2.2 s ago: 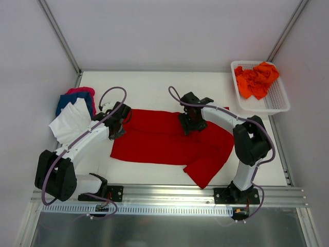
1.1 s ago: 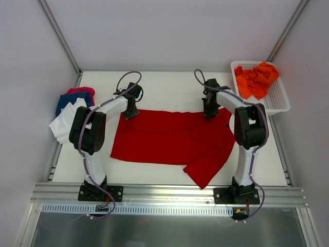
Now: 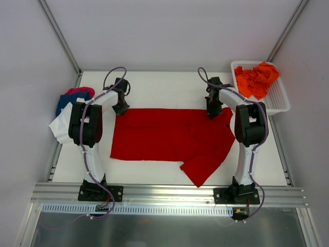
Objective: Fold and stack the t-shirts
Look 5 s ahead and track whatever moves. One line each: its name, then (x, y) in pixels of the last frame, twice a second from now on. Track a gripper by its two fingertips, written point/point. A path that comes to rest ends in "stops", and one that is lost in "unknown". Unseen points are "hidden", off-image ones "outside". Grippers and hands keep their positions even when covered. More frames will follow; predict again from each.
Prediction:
robot's left gripper: (122, 114)/(122, 114) (112, 104)/(119, 99) (119, 143)/(124, 141) (115, 152)/(119, 150) (113, 152)/(118, 150) (112, 153)/(119, 151) (112, 155)/(117, 153) (116, 156)/(116, 156) (112, 156)/(121, 155) (108, 158)/(122, 154) (109, 158)/(122, 155)
robot's right gripper: (212, 118)/(212, 118) (211, 110)/(223, 110) (206, 140)/(220, 139) (202, 160)/(217, 159) (202, 169)/(217, 167) (199, 171)/(215, 169) (193, 171)/(207, 170) (201, 172)/(201, 171) (212, 170)/(213, 170) stops

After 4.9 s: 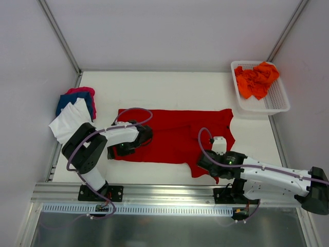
red t-shirt: (177, 139) (178, 139) (179, 139) (180, 139) (178, 139) (176, 134) (175, 130) (175, 128) (175, 126) stops
robot's left gripper: (109, 158)/(122, 155) (113, 158)/(125, 155) (126, 152)/(131, 150) (131, 149)/(132, 149) (121, 156)/(122, 156) (125, 145)/(127, 145) (123, 139)/(124, 139) (123, 131)/(124, 131) (122, 129)/(123, 129) (122, 124)/(123, 124) (107, 122)/(122, 119)
robot's right gripper: (214, 168)/(214, 168) (214, 168)/(215, 168) (214, 168)/(215, 168) (215, 169)/(215, 169) (211, 161)/(212, 161) (216, 147)/(216, 147) (217, 134)/(217, 134) (213, 124)/(213, 124) (217, 121)/(218, 121) (217, 117)/(217, 117) (211, 115)/(227, 115)

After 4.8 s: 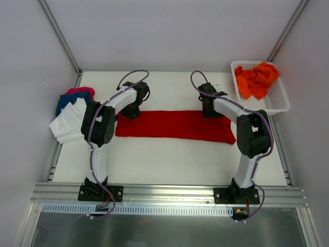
robot's left gripper: (113, 121)/(129, 119) (105, 111)/(123, 103) (128, 123)/(129, 123) (133, 124)/(133, 124) (124, 124)/(125, 124) (115, 112)/(116, 112) (117, 112)/(118, 112) (123, 116)/(123, 116) (123, 124)/(124, 124) (123, 133)/(123, 133) (127, 148)/(127, 148)
robot's right gripper: (212, 117)/(222, 116) (215, 103)/(232, 105) (210, 129)/(210, 129) (215, 131)/(215, 131) (217, 133)/(217, 133) (215, 134)/(215, 134) (211, 139)/(211, 139) (210, 126)/(210, 126) (209, 129)/(209, 129) (209, 126)/(209, 126) (207, 122)/(207, 122)

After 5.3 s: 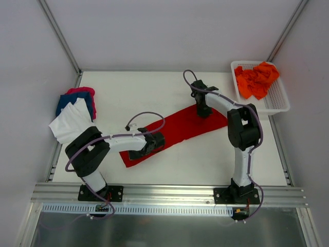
red t-shirt: (175, 130) (180, 134) (181, 136) (182, 135) (183, 134) (184, 133) (188, 135) stops
robot's left gripper: (130, 156)/(131, 156) (152, 169)/(152, 169) (161, 174)/(162, 174) (154, 165)/(154, 165) (140, 159)/(141, 159) (153, 166)/(153, 166) (176, 173)/(177, 173) (189, 180)/(189, 180) (177, 155)/(178, 155) (170, 126)/(170, 126) (170, 147)/(171, 147)
robot's right gripper: (206, 117)/(206, 117) (207, 113)/(207, 113) (208, 114)/(208, 114) (212, 108)/(212, 108) (209, 115)/(209, 115) (207, 118)/(207, 119) (203, 111)/(203, 111) (194, 104)/(194, 104) (208, 105)/(208, 105) (218, 111)/(218, 111) (214, 102)/(214, 102)

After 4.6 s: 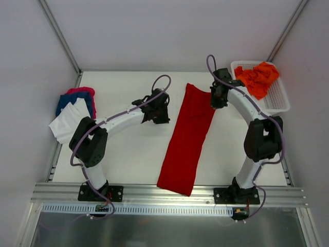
robot's left gripper: (169, 122)/(169, 122) (176, 154)/(177, 154) (181, 169)/(181, 169) (188, 180)/(189, 180) (202, 177)/(202, 177) (182, 139)/(191, 142) (154, 147)/(162, 149) (148, 169)/(156, 170) (151, 166)/(160, 168) (151, 126)/(165, 132) (150, 136)/(160, 139)
robot's right gripper: (215, 108)/(215, 108) (213, 103)/(213, 103) (211, 104)/(211, 104) (205, 101)/(205, 101) (199, 99)/(199, 99) (203, 85)/(207, 86) (217, 126)/(228, 125) (218, 161)/(230, 164) (224, 155)/(237, 160) (219, 54)/(244, 56) (191, 143)/(210, 138)

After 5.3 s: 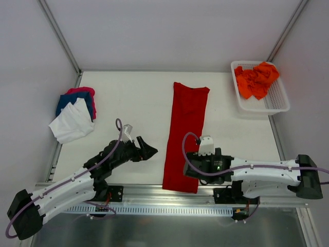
robot's left gripper: (147, 151)/(157, 149) (158, 167)/(169, 168) (165, 177)/(177, 180) (161, 184)/(174, 187) (166, 184)/(175, 187) (167, 185)/(169, 185) stops
robot's right gripper: (193, 164)/(212, 162) (188, 171)/(207, 172) (190, 178)/(209, 180) (187, 183)/(206, 185) (188, 185)/(207, 186) (186, 185)/(205, 185) (187, 183)/(204, 183) (181, 183)/(198, 183) (179, 185)/(191, 185) (184, 185)/(196, 185) (190, 185)/(204, 185)

